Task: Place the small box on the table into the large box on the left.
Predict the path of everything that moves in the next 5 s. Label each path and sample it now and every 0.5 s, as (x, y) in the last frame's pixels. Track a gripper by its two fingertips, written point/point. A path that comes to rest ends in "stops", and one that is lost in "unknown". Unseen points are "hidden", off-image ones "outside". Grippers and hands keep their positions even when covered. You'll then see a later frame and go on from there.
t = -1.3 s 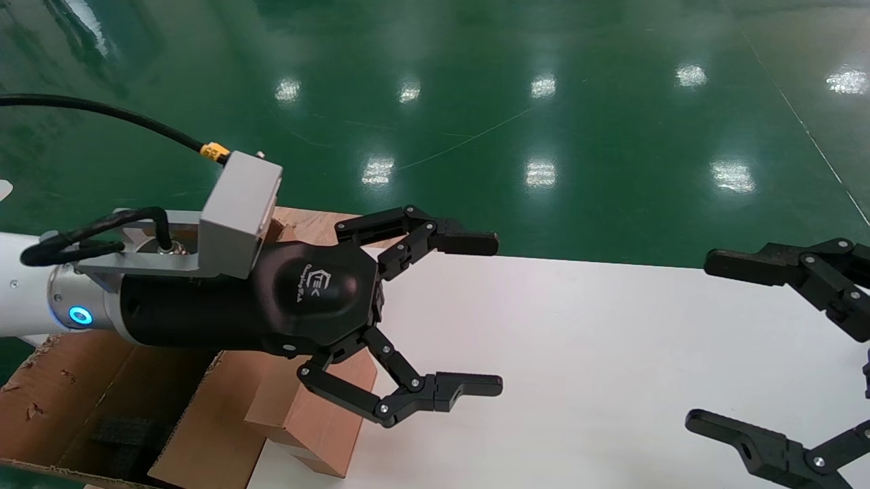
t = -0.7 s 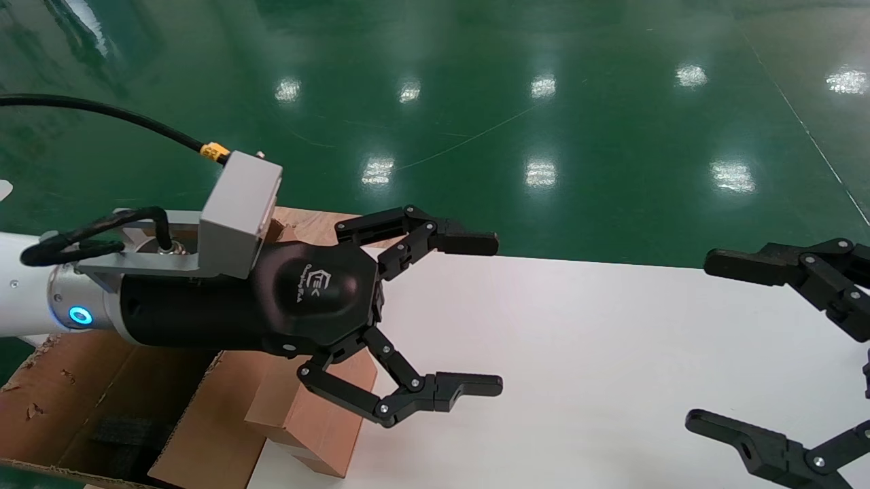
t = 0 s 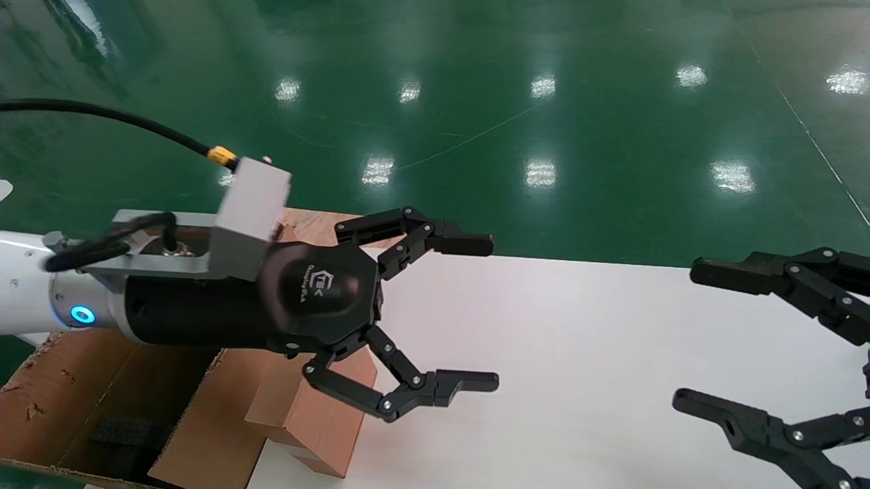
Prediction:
left gripper: (491, 246)/(496, 382) (453, 241)/(467, 353) (416, 236)/(437, 323) (385, 232)/(412, 300) (374, 231)/(400, 299) (346, 227)/(371, 291) (350, 220)/(377, 282) (346, 225)/(374, 280) (322, 252)/(346, 278) (316, 277)/(341, 297) (311, 302)/(343, 324)
right gripper: (692, 272)/(674, 399) (684, 288)/(671, 376) (675, 305)/(668, 352) (670, 313)/(666, 338) (678, 289)/(666, 368) (696, 269)/(678, 403) (706, 262)/(687, 419) stops

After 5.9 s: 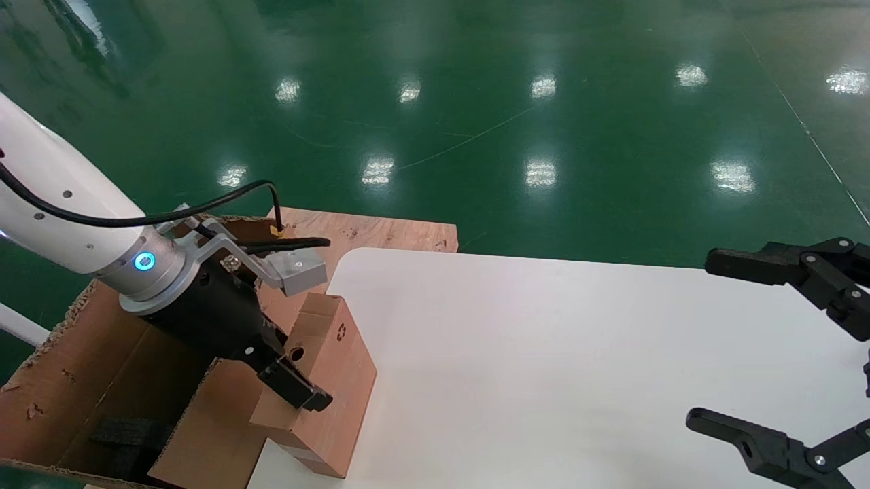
small cardboard box: (314, 386) (313, 386) (313, 386) (311, 387) (309, 388) (317, 375) (306, 237) (223, 108) (126, 164) (104, 260) (120, 316)
left gripper: (291, 375)/(328, 403) (283, 369)/(318, 398) (285, 368)/(321, 397) (288, 369)/(317, 392) (290, 371)/(313, 387) (296, 357)/(313, 370) (272, 217)/(292, 223) (182, 91)/(200, 92) (88, 144)/(99, 148) (82, 234)/(91, 243) (117, 284)/(128, 296)

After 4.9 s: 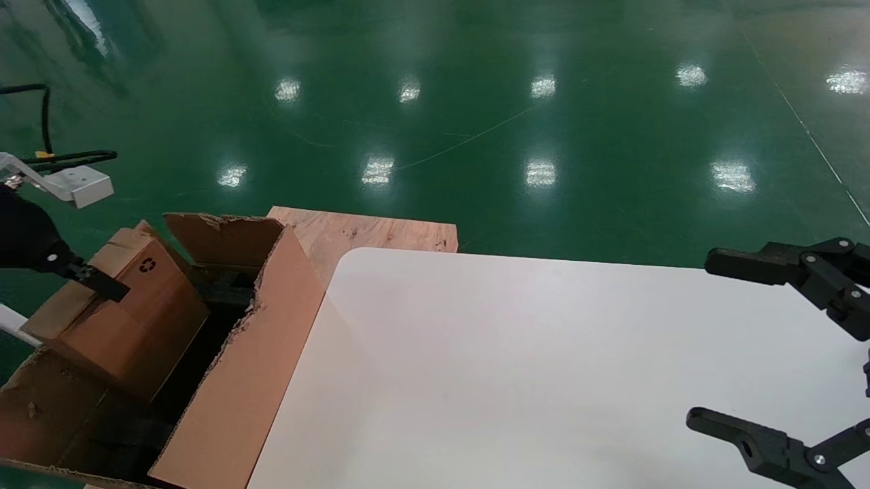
small cardboard box: (118, 314) (125, 325) (119, 338) (115, 348) (122, 345) (128, 341) (144, 351) (167, 370) (190, 390) stops
left gripper: (114, 283)/(125, 295) (126, 289)/(140, 303) (120, 305)/(133, 318) (113, 317)/(127, 329) (107, 312)/(122, 325) (100, 306)/(117, 321) (121, 287)/(138, 301) (159, 257)/(177, 272) (197, 228)/(215, 242) (239, 214)/(268, 239) (289, 206)/(325, 243)

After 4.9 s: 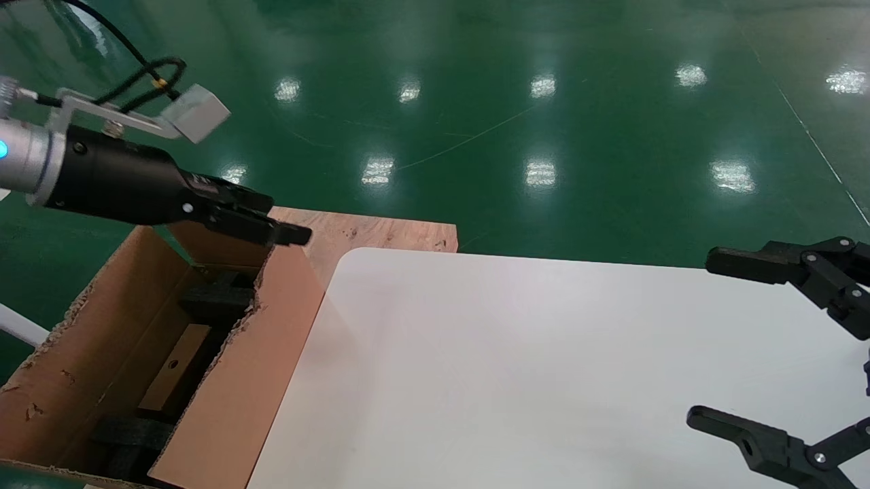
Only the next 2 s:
left gripper: (272, 202)/(310, 236) (357, 220)/(385, 270) (424, 234)/(443, 306) (472, 243)/(483, 346) (492, 244)/(498, 379)

